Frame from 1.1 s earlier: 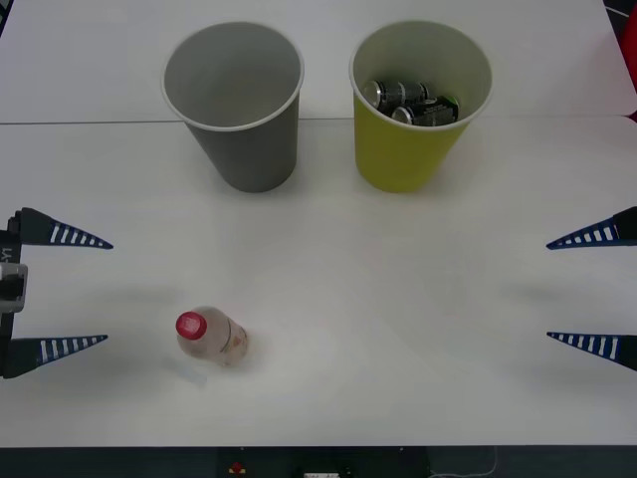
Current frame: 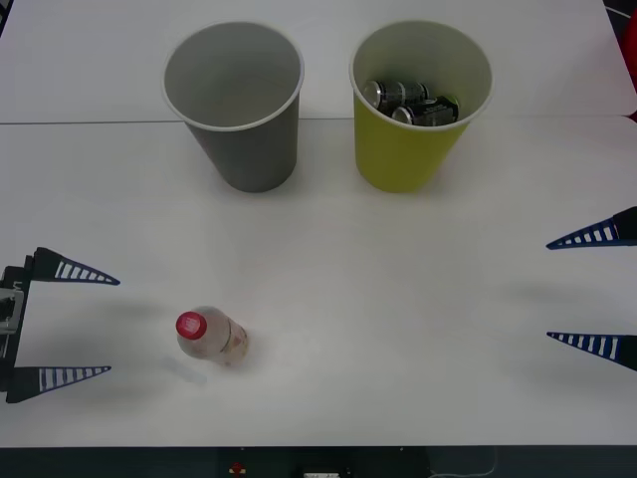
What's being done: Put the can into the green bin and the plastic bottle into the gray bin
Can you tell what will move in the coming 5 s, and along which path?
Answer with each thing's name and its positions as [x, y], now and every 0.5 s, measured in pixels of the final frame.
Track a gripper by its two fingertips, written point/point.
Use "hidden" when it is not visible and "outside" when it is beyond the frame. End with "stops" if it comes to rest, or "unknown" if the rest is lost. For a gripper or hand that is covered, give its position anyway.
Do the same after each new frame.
plastic bottle with red cap: [212, 337] [212, 337] [212, 337] [211, 335] [211, 333] [211, 331] [218, 319] [226, 293] [213, 250] [196, 203] [187, 125]
robot's left gripper: [106, 367]/[115, 289] [133, 378]/[141, 303] [173, 379]/[180, 309] [210, 373]/[214, 304] [231, 369]/[233, 305] [232, 345]/[233, 328] [235, 340]/[236, 325] [245, 318]/[244, 302] [229, 271]/[223, 258] [221, 227]/[212, 217] [214, 151]/[203, 143]

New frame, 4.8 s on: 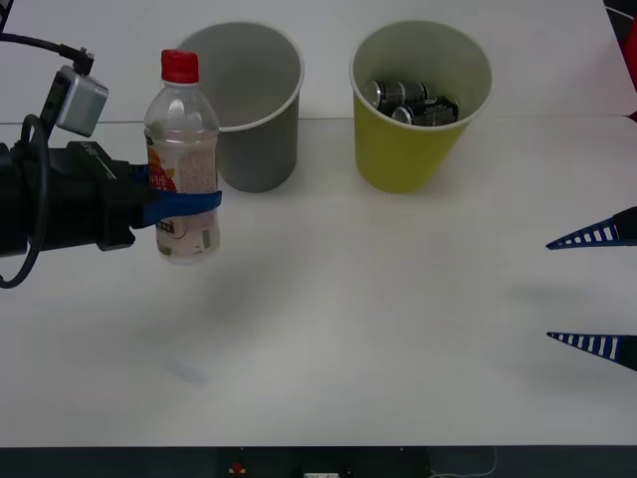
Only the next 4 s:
plastic bottle with red cap: [183, 162] [192, 70] [212, 77] [232, 91] [253, 105] stops
robot's left gripper: [210, 188]/[199, 179] [218, 91]/[207, 84] [205, 25]/[192, 17] [221, 24]/[208, 16] [243, 46]/[195, 6] [220, 83]/[180, 32] [163, 173]/[146, 105] [133, 265]/[130, 187] [118, 313]/[121, 233]

